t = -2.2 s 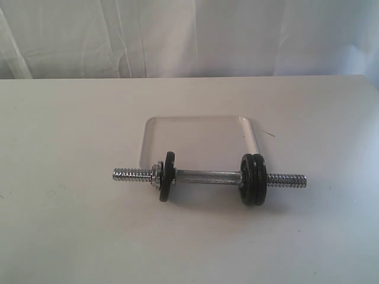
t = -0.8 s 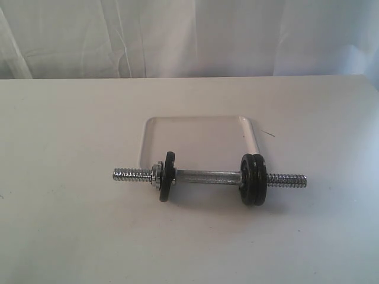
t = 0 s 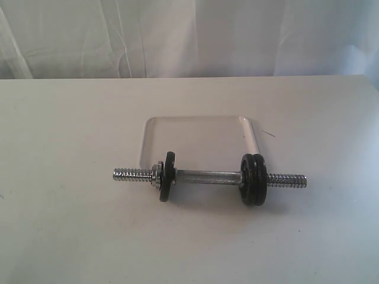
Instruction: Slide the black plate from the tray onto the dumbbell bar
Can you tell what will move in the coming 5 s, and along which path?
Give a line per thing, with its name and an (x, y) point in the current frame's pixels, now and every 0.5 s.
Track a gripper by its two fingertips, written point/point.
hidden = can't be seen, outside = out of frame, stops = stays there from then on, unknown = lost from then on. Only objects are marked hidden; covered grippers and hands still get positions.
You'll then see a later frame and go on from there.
robot's right gripper: outside outside (374, 246)/(374, 246) outside outside outside outside outside outside stops

